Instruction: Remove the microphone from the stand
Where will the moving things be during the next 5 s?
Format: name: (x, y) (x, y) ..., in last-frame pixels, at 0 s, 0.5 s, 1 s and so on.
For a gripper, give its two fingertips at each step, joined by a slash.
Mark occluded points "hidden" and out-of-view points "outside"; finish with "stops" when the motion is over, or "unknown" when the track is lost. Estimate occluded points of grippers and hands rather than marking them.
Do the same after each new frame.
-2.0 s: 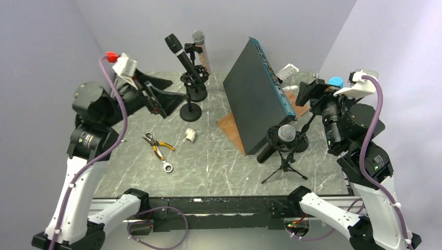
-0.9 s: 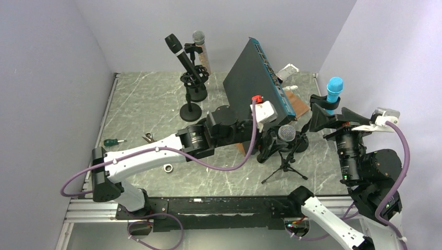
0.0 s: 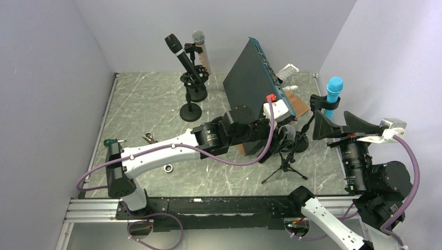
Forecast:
black microphone with silver head: (276, 144) (276, 143) (284, 129) (283, 111) (250, 95) (191, 118) (160, 141) (157, 120) (156, 103) (157, 96) (157, 96)
robot's left gripper: (285, 124)/(295, 141) (288, 124)/(296, 137) (296, 112)/(304, 126) (301, 91)/(310, 107) (273, 70)/(283, 89) (188, 89)/(200, 96) (152, 123)/(163, 122) (143, 105)/(149, 97) (142, 102)/(142, 93) (141, 98)/(140, 89) (140, 99)/(139, 89)
robot's right gripper: (318, 108)/(344, 109) (317, 109)/(343, 109) (315, 108)/(341, 109) (313, 108)/(340, 109) (309, 107)/(335, 108) (303, 105)/(329, 106) (297, 104)/(322, 105) (297, 105)/(322, 105) (291, 104)/(316, 103) (284, 102)/(309, 101) (283, 102)/(308, 101)

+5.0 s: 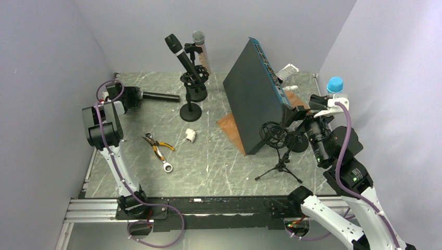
black microphone with silver head: (157, 96) (162, 86) (167, 77) stops
tripod stand with shock mount: (278, 151) (278, 151) (278, 151) (278, 151) (278, 151) (281, 150) (283, 151) (275, 156) (249, 153) (232, 149) (222, 148)
robot's left gripper: (140, 100)/(139, 88) (139, 103)/(138, 88) (140, 100)/(141, 84) (159, 97)/(167, 91) (228, 114)/(234, 130) (264, 126)/(269, 129) (275, 135)/(275, 135) (262, 138)/(262, 138) (222, 128)/(222, 128) (204, 124)/(204, 124) (200, 123)/(200, 123)
robot's right gripper: (283, 102)/(308, 101) (285, 103)/(310, 102) (281, 103)/(306, 102) (274, 101)/(298, 100) (277, 105)/(301, 104) (284, 112)/(308, 110) (285, 112)/(309, 111) (285, 112)/(310, 110) (269, 113)/(292, 109) (239, 130)/(255, 120) (234, 135)/(247, 123)

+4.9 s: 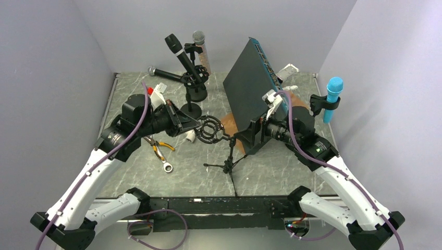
robot's left gripper: (200, 123)/(200, 123) (196, 122)/(203, 117) (182, 131)/(194, 139) (216, 159)/(223, 170) (218, 156)/(227, 162) (224, 158)/(230, 161) (228, 162)/(230, 162) (231, 163)/(231, 162) (226, 160)/(226, 159) (219, 160)/(218, 153) (211, 152)/(223, 161)
robot's right gripper: (234, 133)/(248, 122) (236, 142)/(246, 126) (234, 143)/(243, 128) (228, 148)/(238, 133) (228, 145)/(238, 130) (228, 145)/(238, 130) (229, 145)/(238, 130) (229, 145)/(239, 130) (229, 144)/(240, 129) (232, 143)/(244, 128) (233, 142)/(246, 128)

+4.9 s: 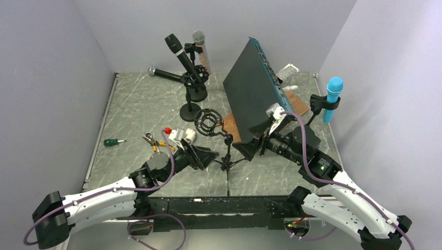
robot's left gripper: (211, 150)/(219, 153) (217, 156)/(228, 167) (220, 156)/(228, 163) (224, 159)/(227, 161) (221, 159)/(223, 160) (220, 160)/(220, 158) (220, 160)/(220, 158) (218, 162)/(214, 153) (207, 154)/(208, 150) (198, 151)/(205, 150) (197, 153)/(205, 151)
robot's right gripper: (233, 142)/(246, 128) (233, 142)/(246, 128) (234, 142)/(247, 127) (235, 142)/(248, 128) (234, 142)/(248, 128) (236, 142)/(249, 128) (235, 143)/(248, 129) (235, 143)/(248, 129) (225, 135)/(239, 122) (222, 132)/(235, 119) (229, 136)/(243, 123)

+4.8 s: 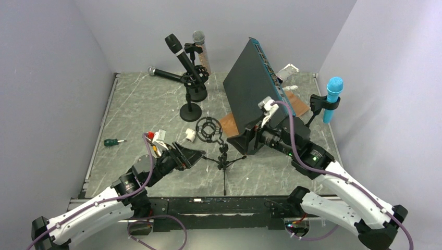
all-black microphone: (184, 60) (184, 60) (184, 60) (184, 60) (184, 59) (176, 54) (155, 48) (140, 69) (135, 122) (144, 96) (151, 84)
robot's left gripper: (197, 153)/(205, 151) (193, 153)/(202, 151) (174, 116)/(192, 114) (164, 75)/(180, 68) (178, 58)/(186, 53) (180, 51)/(185, 49) (165, 22)/(172, 22) (126, 76)/(134, 74) (131, 125)/(132, 119) (139, 92)/(139, 86) (151, 88)/(151, 82)
robot's right gripper: (228, 138)/(241, 125) (228, 134)/(242, 121) (227, 135)/(241, 123) (228, 135)/(242, 122) (229, 135)/(244, 122) (229, 135)/(243, 122) (229, 135)/(244, 122) (231, 134)/(245, 121) (234, 136)/(249, 123) (229, 131)/(244, 119) (225, 128)/(240, 115)

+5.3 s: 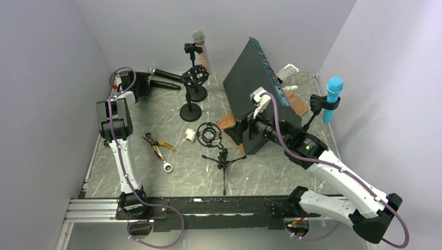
round-base stand with shock mount: (193, 95) (193, 95) (193, 95) (193, 95) (193, 96) (193, 98) (196, 101) (201, 108) (206, 114) stops
white pipe elbow fitting: (191, 135) (191, 135) (191, 135) (191, 135) (191, 135) (191, 135) (193, 137) (198, 142) (204, 147) stops
robot's left gripper: (152, 89)/(151, 74) (149, 97)/(148, 82) (167, 81)/(163, 72) (163, 86)/(169, 80) (163, 92)/(172, 86) (169, 84)/(179, 81) (178, 87)/(188, 83) (180, 88)/(190, 85) (183, 96)/(193, 93) (187, 98)/(196, 94) (190, 99)/(199, 95)
robot's right gripper: (225, 128)/(240, 115) (215, 119)/(232, 109) (207, 83)/(223, 86) (202, 75)/(212, 82) (201, 78)/(205, 81) (206, 84)/(207, 84) (210, 86)/(210, 86) (219, 94)/(219, 94) (219, 100)/(219, 100) (214, 97)/(219, 100) (212, 95)/(220, 99)

